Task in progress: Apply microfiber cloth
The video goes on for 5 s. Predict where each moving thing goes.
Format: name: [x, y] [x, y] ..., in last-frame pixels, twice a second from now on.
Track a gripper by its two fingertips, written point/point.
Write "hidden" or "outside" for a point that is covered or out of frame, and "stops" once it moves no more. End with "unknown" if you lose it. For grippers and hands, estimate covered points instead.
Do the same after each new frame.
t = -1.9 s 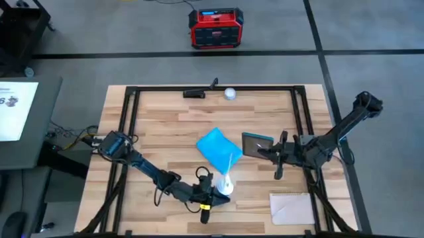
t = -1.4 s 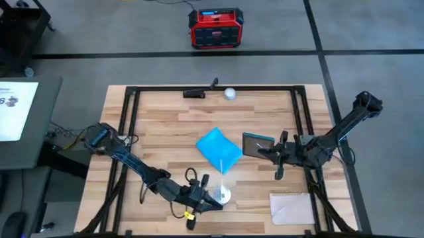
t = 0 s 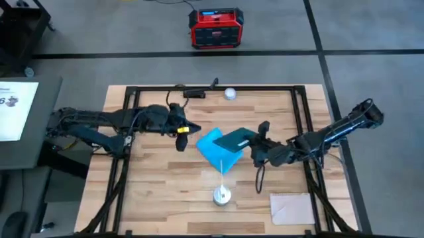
teal tablet: [236, 140] [233, 147] [229, 151] [226, 150] [223, 150] [221, 148] stops
left gripper: [201, 127]/[201, 129] [200, 133]/[199, 134] [199, 140]/[199, 142] [203, 136]/[202, 137] [207, 134]/[206, 135] [209, 140]/[208, 141] [210, 141]/[209, 143] stops
right gripper: [243, 137]/[244, 140] [240, 143]/[241, 145] [232, 146]/[233, 149] [229, 146]/[231, 149] [227, 146]/[228, 148] [224, 144]/[225, 147] [223, 143]/[224, 146] [223, 142]/[224, 145] [222, 142]/[223, 145] [222, 142]/[223, 145] [224, 137]/[226, 148]

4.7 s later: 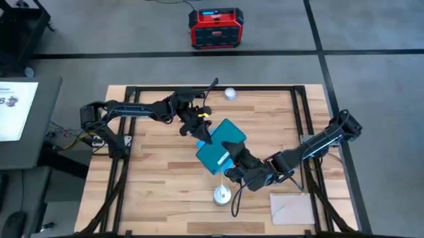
teal tablet: [221, 147] [221, 144] [221, 136] [220, 125] [216, 119] [210, 121] [197, 128] [188, 136] [189, 142] [192, 144] [193, 138]
left gripper: [212, 143]/[211, 145] [212, 142]/[211, 143] [211, 134]/[210, 136] [209, 125]/[209, 127] [205, 121]/[205, 122] [198, 123]/[199, 123] [186, 131]/[187, 129] [180, 139]/[180, 138] [181, 144]/[181, 142] [183, 146]/[183, 144] [185, 142]/[185, 140]
right gripper: [222, 142]/[223, 145] [225, 134]/[229, 149] [236, 136]/[237, 148] [251, 136]/[248, 143] [265, 136]/[261, 142] [275, 138]/[274, 143] [285, 143]/[285, 145] [285, 150]/[285, 151] [278, 160]/[278, 162] [267, 169]/[267, 171] [257, 165]/[258, 167]

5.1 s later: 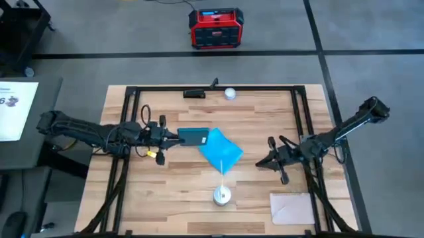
teal tablet: [193, 137] [197, 133] [207, 138] [209, 139] [216, 142] stops
left gripper: [185, 141]/[185, 139] [189, 138]/[188, 136] [199, 142]/[198, 140] [201, 144]/[201, 142] [207, 145]/[207, 143] stops
right gripper: [255, 164]/[256, 166] [240, 163]/[240, 165] [231, 169]/[231, 171] [228, 175]/[229, 177] [228, 180]/[229, 182] [225, 183]/[226, 184] [222, 183]/[223, 185] stops

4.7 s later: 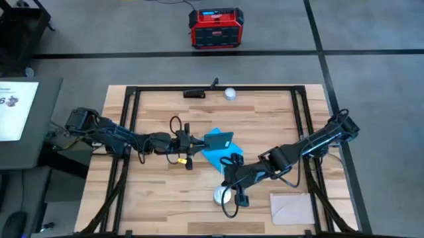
teal tablet: [218, 141] [218, 144] [217, 143] [207, 140] [202, 141] [197, 143] [188, 145] stops
left gripper: [209, 145]/[209, 143] [209, 148]/[209, 146] [208, 147]/[208, 145] [199, 147]/[198, 144] [194, 148]/[193, 145] [191, 151]/[189, 149] [184, 154]/[182, 151] stops

